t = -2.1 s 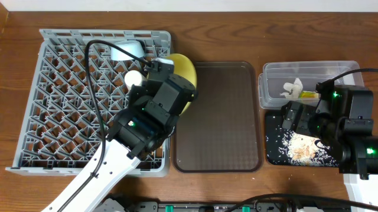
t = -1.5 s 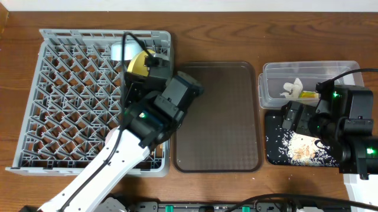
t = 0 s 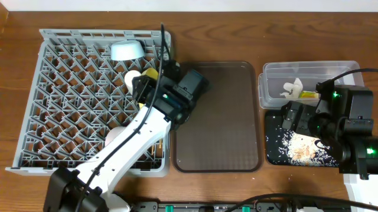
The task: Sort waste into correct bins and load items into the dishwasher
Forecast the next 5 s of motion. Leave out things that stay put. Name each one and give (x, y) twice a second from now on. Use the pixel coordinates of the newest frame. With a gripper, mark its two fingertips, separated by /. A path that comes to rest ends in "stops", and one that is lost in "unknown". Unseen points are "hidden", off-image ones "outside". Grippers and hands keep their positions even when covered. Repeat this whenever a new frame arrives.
left gripper: (139, 96)/(144, 88) (125, 95)/(150, 90) (111, 94)/(156, 91) (110, 94)/(159, 92) stops
right gripper: (286, 113)/(332, 121) (286, 113)/(332, 121) (286, 113)/(332, 121) (286, 113)/(332, 121) (286, 113)/(332, 121) (286, 113)/(332, 121) (288, 107)/(335, 115) (292, 97)/(341, 105) (306, 110)/(354, 104) (287, 116)/(330, 112) (276, 118)/(314, 114)

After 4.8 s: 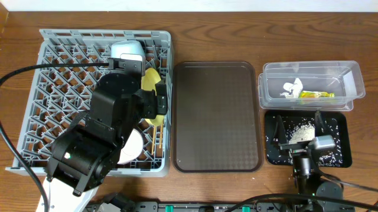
left gripper: (110, 94)/(160, 92) (110, 94)/(160, 92) (110, 94)/(160, 92) (110, 94)/(160, 92) (110, 94)/(160, 92) (103, 94)/(153, 90) (70, 93)/(119, 82) (48, 121)/(88, 108) (64, 137)/(98, 126) (80, 122)/(104, 109) (88, 113)/(106, 102)
right gripper: (279, 115)/(318, 111) (271, 122)/(307, 118) (272, 122)/(307, 118) (275, 120)/(312, 118) stops

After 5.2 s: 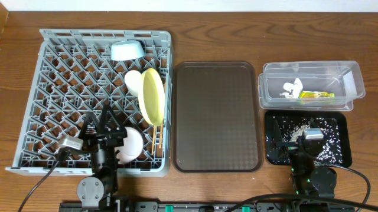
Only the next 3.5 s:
left gripper: (90, 112)/(107, 104) (94, 116)/(123, 111) (105, 119)/(139, 120) stops

